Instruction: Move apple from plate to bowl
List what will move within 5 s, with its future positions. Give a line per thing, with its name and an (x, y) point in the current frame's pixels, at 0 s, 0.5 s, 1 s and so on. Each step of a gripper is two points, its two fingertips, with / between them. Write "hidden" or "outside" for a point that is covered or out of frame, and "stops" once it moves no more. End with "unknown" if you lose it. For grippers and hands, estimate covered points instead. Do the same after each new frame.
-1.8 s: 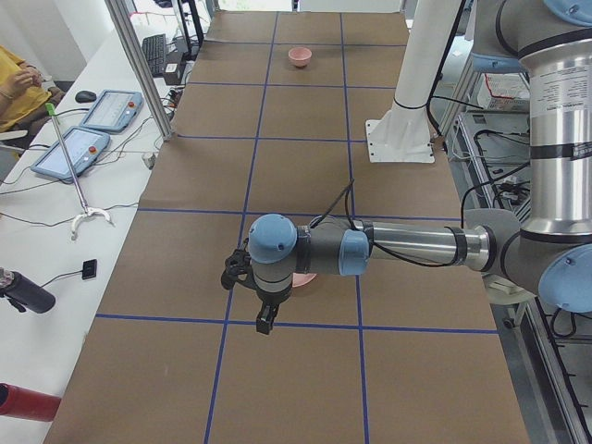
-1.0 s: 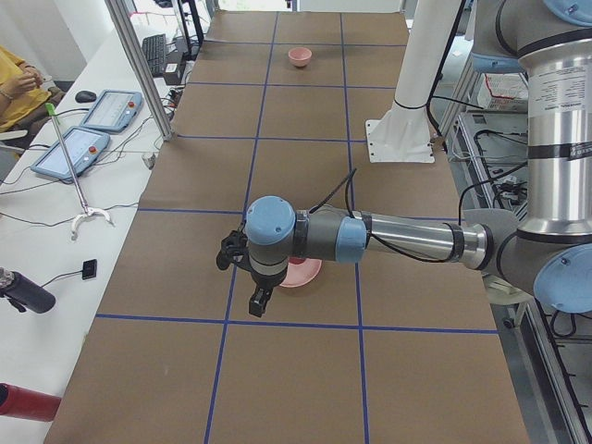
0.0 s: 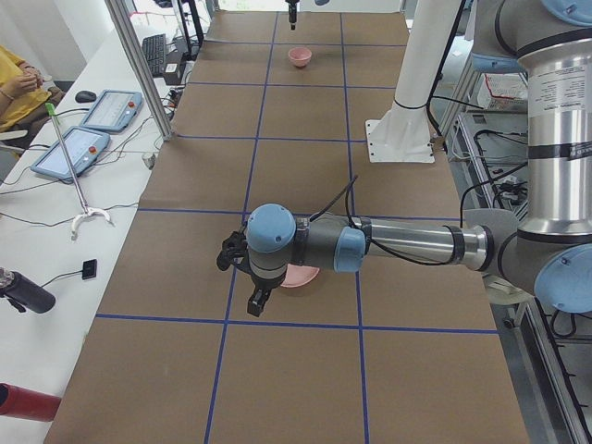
small pink bowl: (300, 56) (300, 56) (300, 56) (296, 58) (288, 61) (285, 74) (290, 107) (291, 119) (291, 128) stops
robot's right gripper: (293, 32)/(291, 25) (299, 50)/(298, 44) (301, 55)/(300, 50) (300, 53)/(300, 53) (292, 47)/(292, 47) (284, 72)/(284, 72) (294, 108)/(294, 107) (295, 119)/(296, 118) (294, 124)/(294, 123) (295, 127)/(295, 126) (288, 122)/(292, 114)

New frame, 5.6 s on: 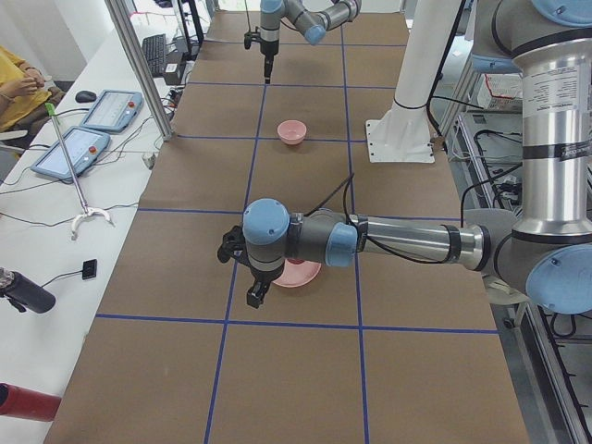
red apple: (297, 252) (297, 252) (297, 252) (297, 252) (297, 252) (297, 252) (297, 249) (298, 246) (298, 224) (297, 185) (297, 145)
robot's left gripper: (259, 300)/(276, 271) (260, 265)/(273, 238) (271, 249)/(283, 226) (283, 250)/(294, 229) (289, 257)/(299, 237) (292, 261)/(302, 240) (292, 266)/(302, 246) (291, 264)/(300, 246) (297, 238)/(305, 220) (295, 181)/(299, 166) (302, 138)/(302, 126)
robot's right gripper: (267, 86)/(269, 75) (263, 39)/(260, 30) (286, 11)/(281, 2) (293, 7)/outside stops

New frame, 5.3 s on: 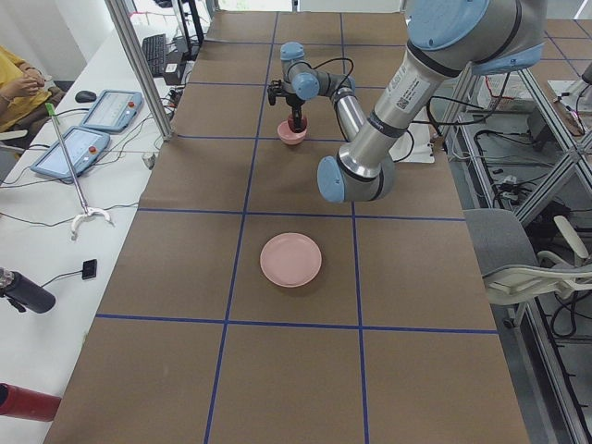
robot's left gripper: (298, 133)/(298, 120) (293, 134)/(293, 122) (291, 136)/(291, 123) (291, 136)/(291, 123) (292, 134)/(292, 119) (291, 139)/(293, 124) (282, 164)/(289, 147) (261, 224)/(275, 204) (268, 281)/(279, 255) (278, 300)/(286, 269) (275, 302)/(285, 271)

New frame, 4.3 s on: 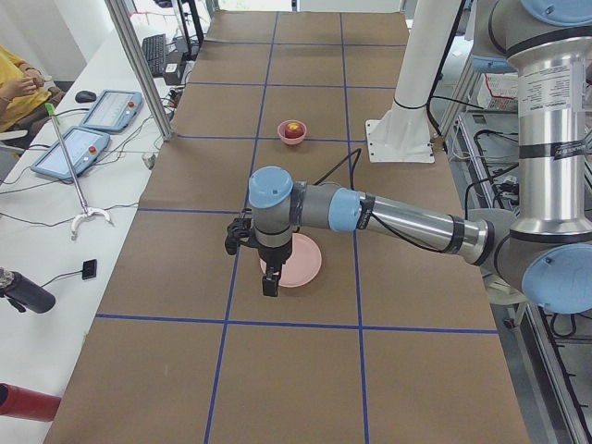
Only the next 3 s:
robot's left gripper: (273, 295)/(282, 266) (278, 304)/(288, 272) (269, 300)/(281, 269) (272, 309)/(283, 277) stops

